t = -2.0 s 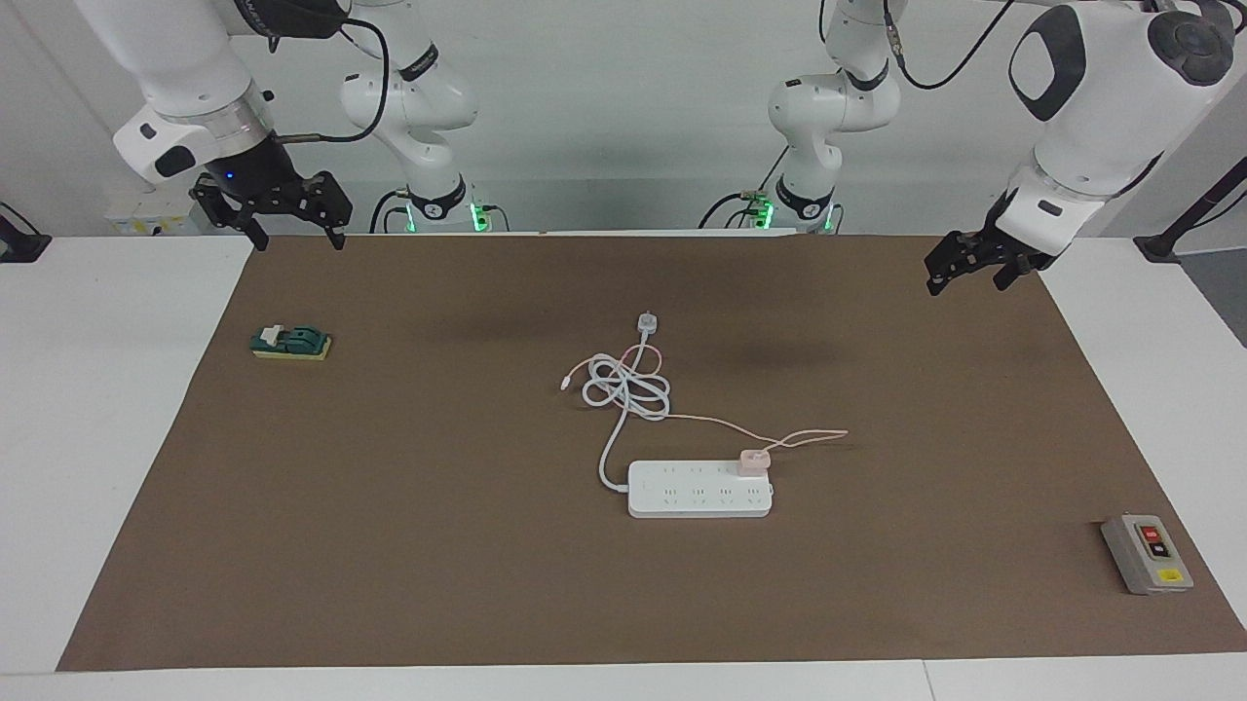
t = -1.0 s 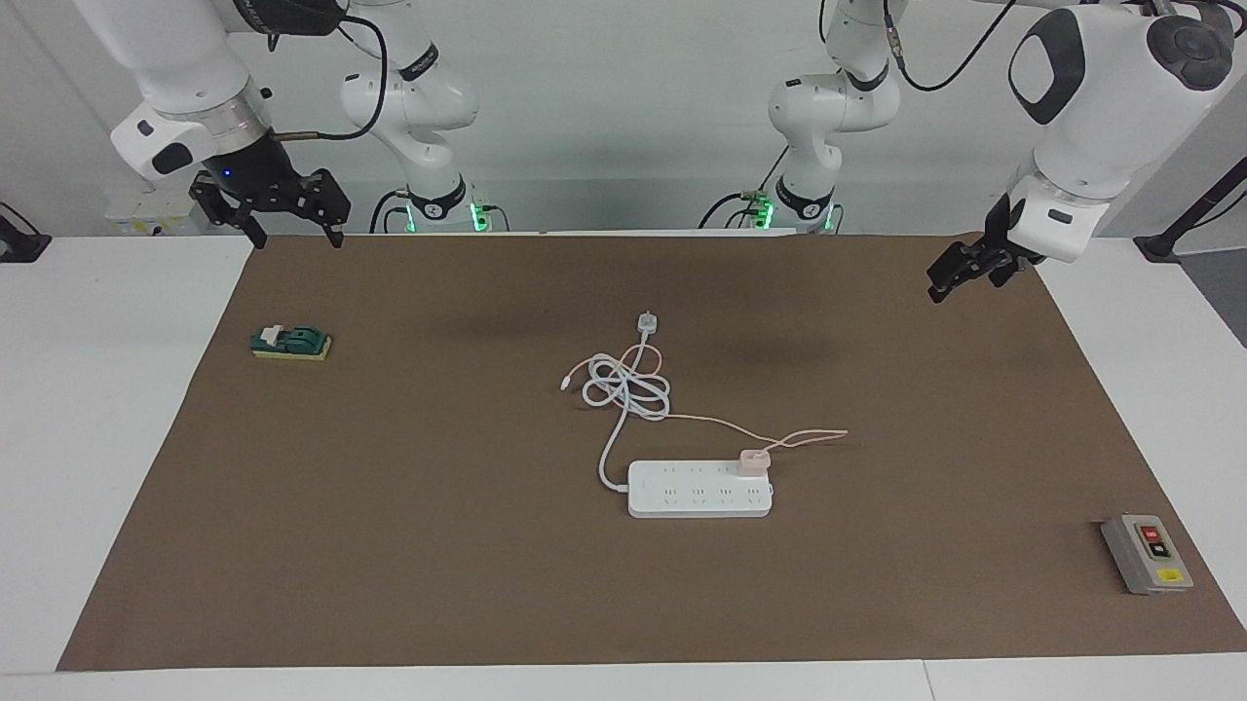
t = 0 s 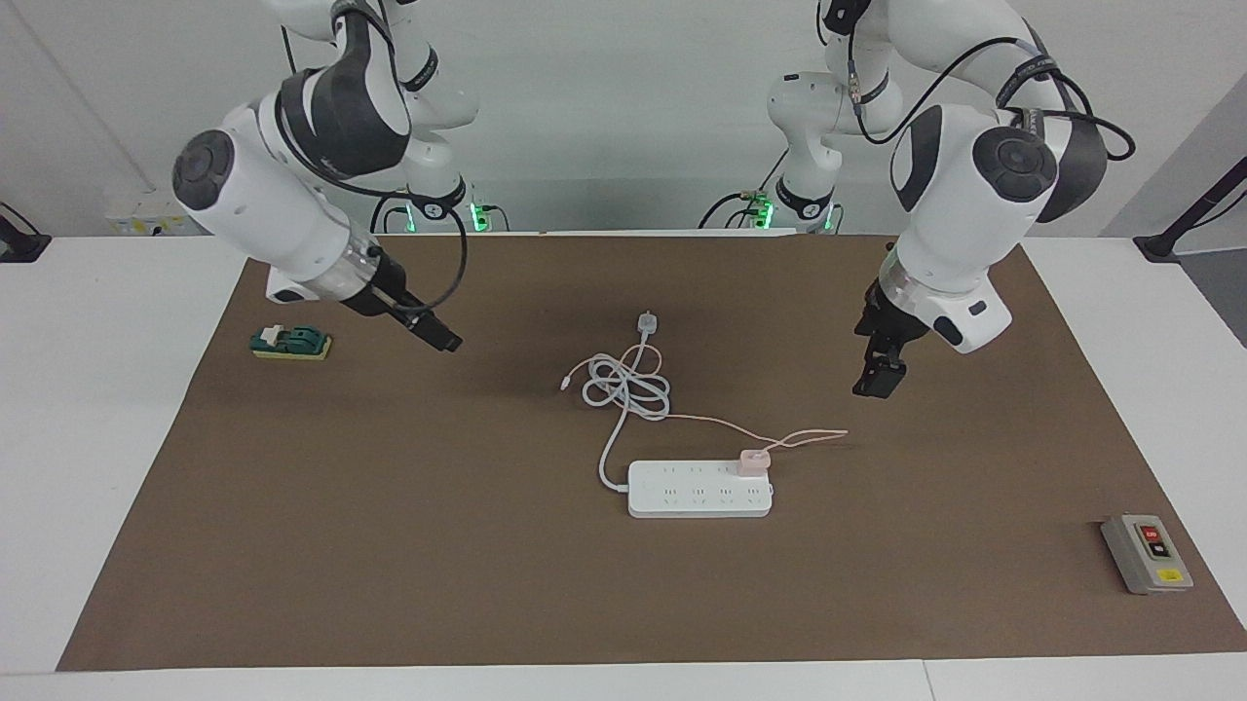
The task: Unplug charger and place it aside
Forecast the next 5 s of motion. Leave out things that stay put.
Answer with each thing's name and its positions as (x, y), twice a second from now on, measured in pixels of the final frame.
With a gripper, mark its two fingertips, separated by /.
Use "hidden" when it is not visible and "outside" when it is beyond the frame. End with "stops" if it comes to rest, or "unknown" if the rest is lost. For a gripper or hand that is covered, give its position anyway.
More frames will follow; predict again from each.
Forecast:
pale pink charger: (754, 461) (754, 461) (754, 461) (754, 461) (754, 461) (754, 461) (754, 461) (754, 461) (756, 460) (766, 451) (764, 434)
robot's left gripper: (864, 390)/(864, 336) (789, 445)/(784, 390) (748, 470)/(743, 416) (745, 477)/(741, 425) (745, 478)/(745, 435) (746, 473)/(746, 456) (746, 473)/(746, 456) (746, 473)/(746, 456) (747, 472)/(747, 455) (759, 454)/(760, 436) (756, 430)/(765, 415)
robot's right gripper: (417, 309)/(453, 341) (547, 378)/(562, 426) (634, 424)/(639, 477) (649, 453)/(654, 506) (654, 460)/(660, 514) stops

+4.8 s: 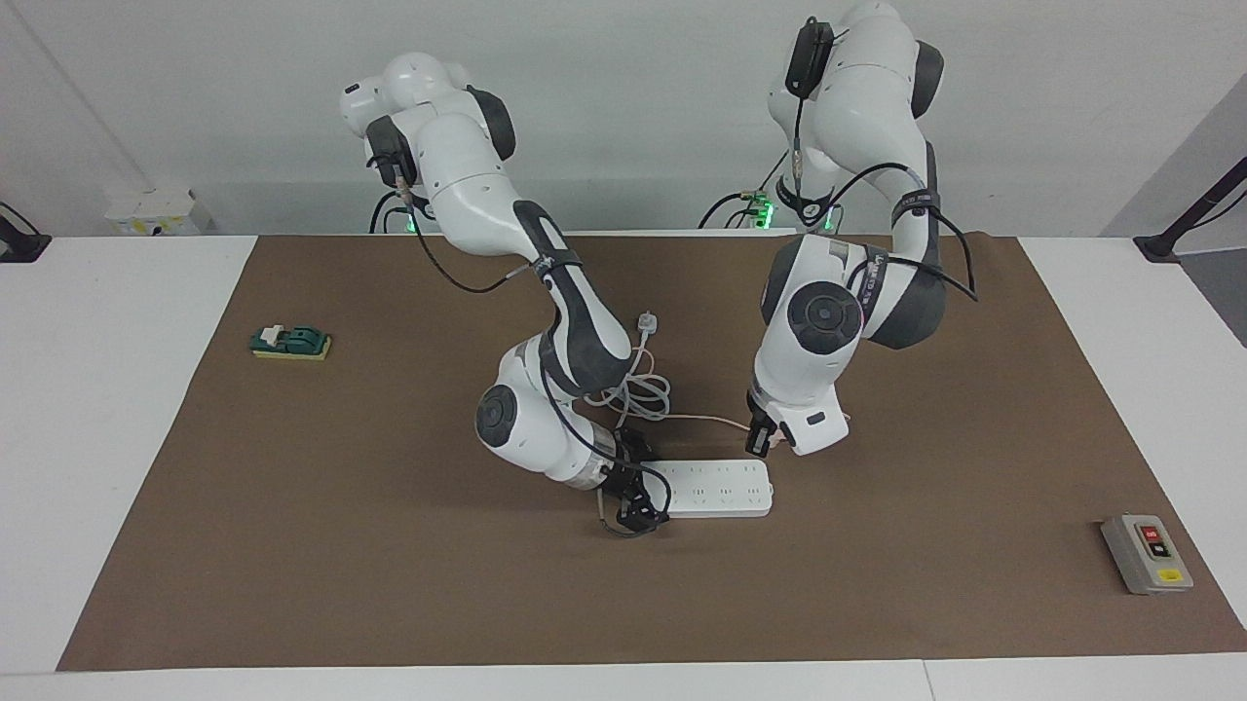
pale pink charger: (768, 440) (757, 424) (792, 410) (874, 382) (932, 357) (920, 358) (916, 372) stops
robot's left gripper: (757, 440)/(762, 423) (753, 420)/(765, 406) (781, 407)/(796, 396) (902, 381)/(920, 376) (921, 349)/(939, 347) (908, 349)/(923, 352) (903, 353)/(934, 361) (920, 354)/(958, 363) (942, 337)/(990, 338) (977, 300)/(1030, 292) (999, 282)/(1051, 269)
robot's right gripper: (656, 465)/(663, 517) (658, 463)/(665, 516) (630, 455)/(635, 511) (527, 416)/(534, 472) (405, 371)/(443, 405) (318, 368)/(387, 372) (232, 297)/(310, 292) (262, 255)/(334, 252) stops

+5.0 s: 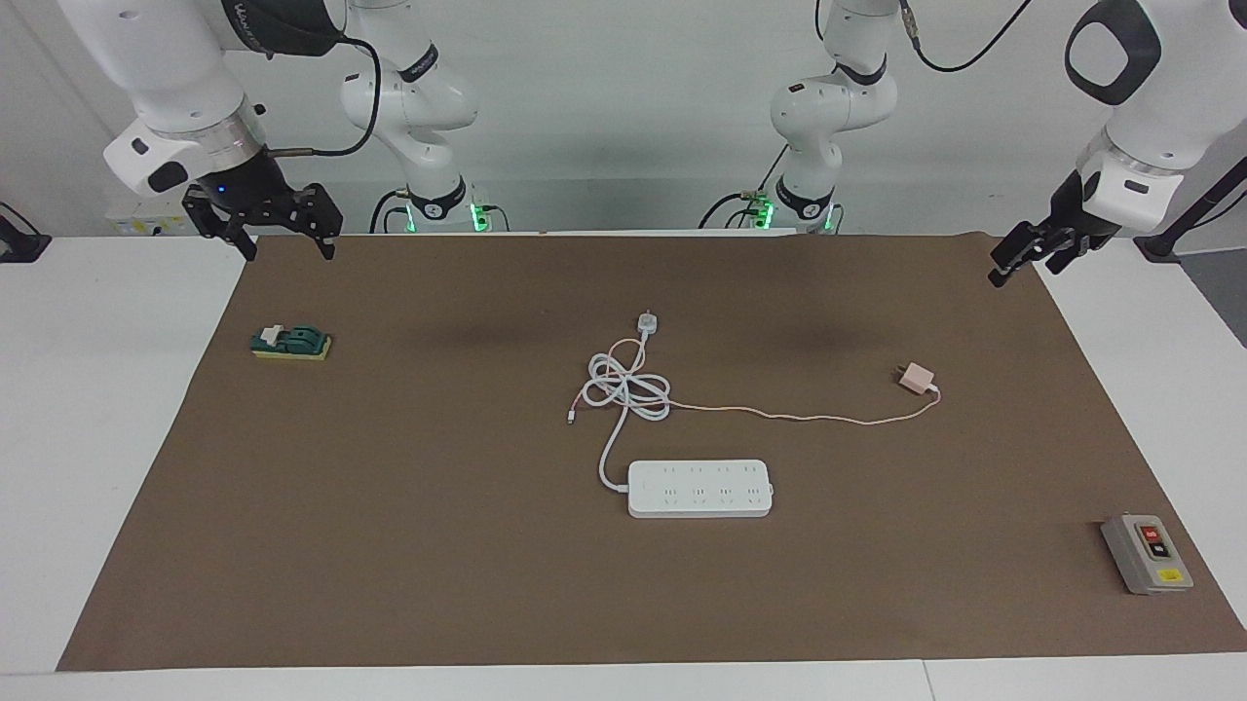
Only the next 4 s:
robot's left gripper: (999, 281)/(1052, 268) (982, 284)/(1035, 270) (976, 283)/(1031, 271) (963, 279)/(1021, 272) (953, 278)/(1013, 274) (948, 280)/(1009, 277) (950, 287)/(1011, 283) stops

